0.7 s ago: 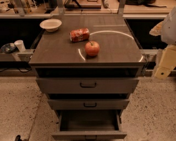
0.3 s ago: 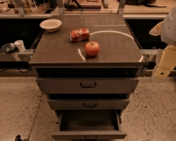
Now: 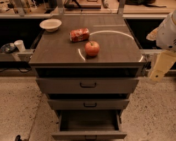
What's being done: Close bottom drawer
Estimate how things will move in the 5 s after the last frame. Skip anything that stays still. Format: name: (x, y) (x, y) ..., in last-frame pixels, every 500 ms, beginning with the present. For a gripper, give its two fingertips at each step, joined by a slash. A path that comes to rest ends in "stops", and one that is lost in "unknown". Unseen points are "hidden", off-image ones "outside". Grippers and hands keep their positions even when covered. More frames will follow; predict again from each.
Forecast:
white robot gripper with tan fingers: (147, 38)/(149, 82) (132, 61)/(134, 104) (125, 75)/(126, 118) (120, 84)/(122, 127) (112, 92)/(114, 131) (111, 97)/(112, 134) (109, 103)/(110, 138) (108, 109)/(108, 140) (106, 117)/(105, 140) (105, 124)/(104, 140) (104, 131)/(103, 140)

